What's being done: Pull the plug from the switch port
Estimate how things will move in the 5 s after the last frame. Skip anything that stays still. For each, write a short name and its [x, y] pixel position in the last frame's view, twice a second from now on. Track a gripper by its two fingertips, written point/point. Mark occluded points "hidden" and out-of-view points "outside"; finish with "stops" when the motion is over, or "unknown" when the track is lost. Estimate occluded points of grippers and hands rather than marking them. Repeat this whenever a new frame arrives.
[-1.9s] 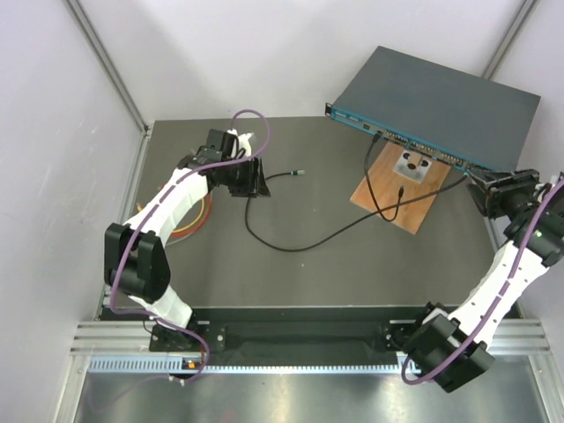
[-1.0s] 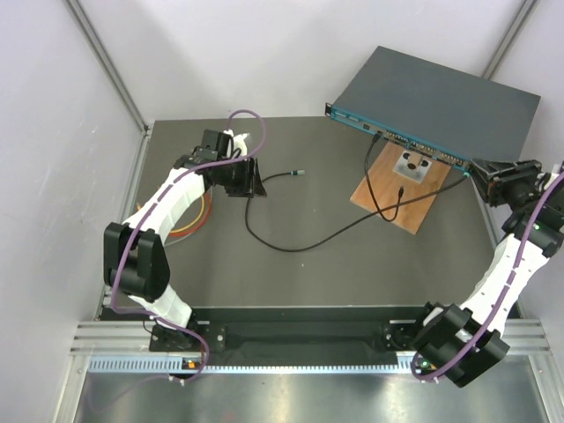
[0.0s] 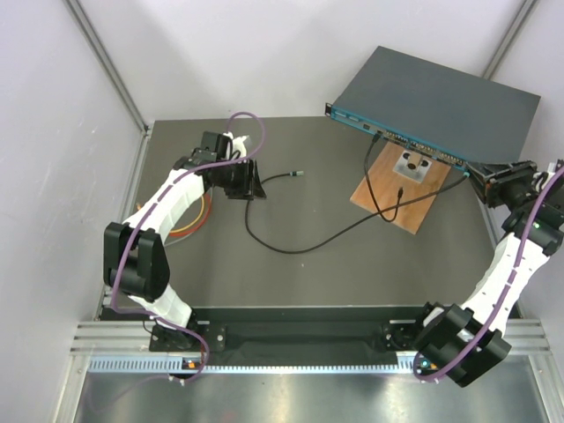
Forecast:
long black cable: [339, 232] [339, 232] [339, 232] [339, 232] [339, 233] [335, 243] [325, 249] [298, 244] [271, 232] [253, 236] [230, 233]
robot's left gripper: [254, 198]/[265, 197] [255, 198]/[266, 198] [255, 199]/[266, 198] [255, 199]/[266, 198] [254, 200]/[265, 199] [254, 199]/[264, 198] [253, 199]/[266, 197] [268, 173]/[282, 167] [305, 162]/[319, 171] [294, 161]/[294, 161] [224, 143]/[224, 143]
robot's right gripper: [469, 164]/[469, 171] [470, 166]/[470, 170] [471, 167]/[470, 171] [470, 168]/[469, 170] [467, 169]/[466, 172] [460, 184]/[460, 187] [450, 190]/[450, 193] [384, 150]/[385, 152] [326, 122]/[326, 124] [323, 115]/[324, 124] [346, 149]/[357, 159]

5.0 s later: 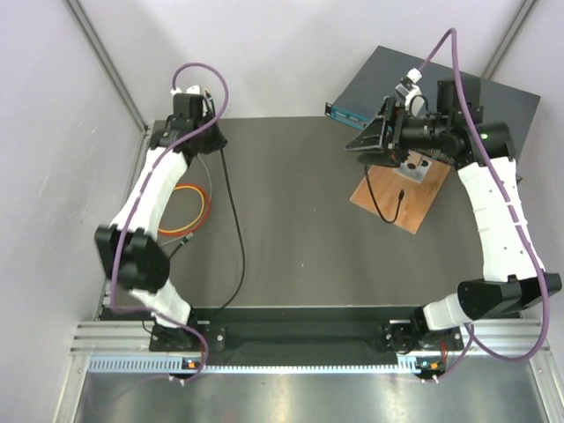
robot's left gripper: [224, 143]/[224, 143] [195, 159]/[198, 158] [195, 164]/[214, 152] [299, 129]/[315, 119] [345, 134]/[354, 123] [375, 132]/[381, 123] [377, 137]/[382, 130] [376, 143]/[382, 136] [380, 137]/[383, 131] stops
robot's right gripper: [346, 149]/[357, 159] [370, 167]/[386, 173] [379, 164]/[396, 174] [404, 141]/[420, 153] [413, 133]/[429, 148] [416, 133]/[433, 148] [420, 135]/[436, 149] stops

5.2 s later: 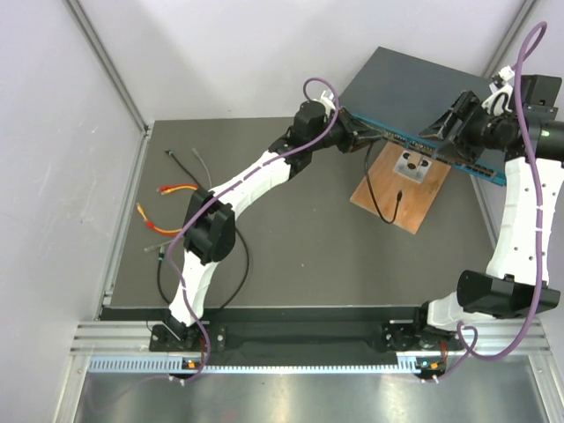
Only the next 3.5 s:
short black cable: [373, 187] [360, 196] [324, 209] [270, 219] [239, 224] [229, 222] [224, 220] [224, 220]
robot's left gripper: [379, 136]/[380, 134] [367, 146]/[368, 144] [349, 164]/[350, 163] [250, 169]/[251, 167] [208, 181]/[209, 180] [190, 177]/[208, 165] [214, 159]/[237, 145] [273, 185]/[298, 174]
robot's right gripper: [421, 136]/[438, 150] [426, 133]/[444, 147] [425, 134]/[443, 148] [392, 136]/[410, 147] [378, 134]/[396, 143] [373, 134]/[390, 142] [371, 145]/[389, 152] [377, 207]/[404, 215]

